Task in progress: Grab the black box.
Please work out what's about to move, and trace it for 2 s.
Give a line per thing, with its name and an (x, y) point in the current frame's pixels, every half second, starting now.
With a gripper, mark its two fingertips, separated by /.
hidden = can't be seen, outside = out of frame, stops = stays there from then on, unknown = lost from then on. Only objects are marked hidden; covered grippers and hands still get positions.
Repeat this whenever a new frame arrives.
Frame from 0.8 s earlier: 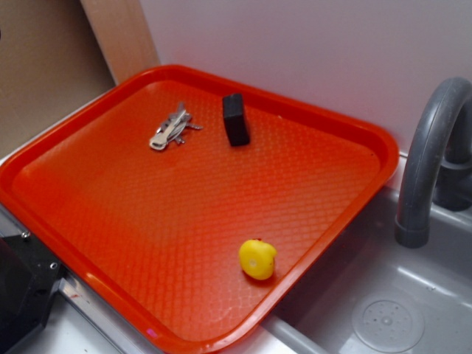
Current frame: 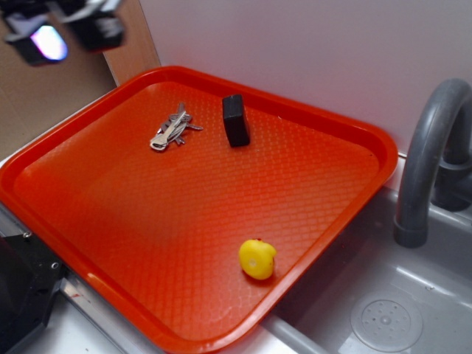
black box: (236, 120) (236, 120) (236, 120) (231, 119) (222, 118)
robot gripper: (52, 53)/(94, 41) (153, 84)/(203, 68) (201, 107)/(250, 96) (210, 117)/(250, 110) (207, 120)/(235, 118)

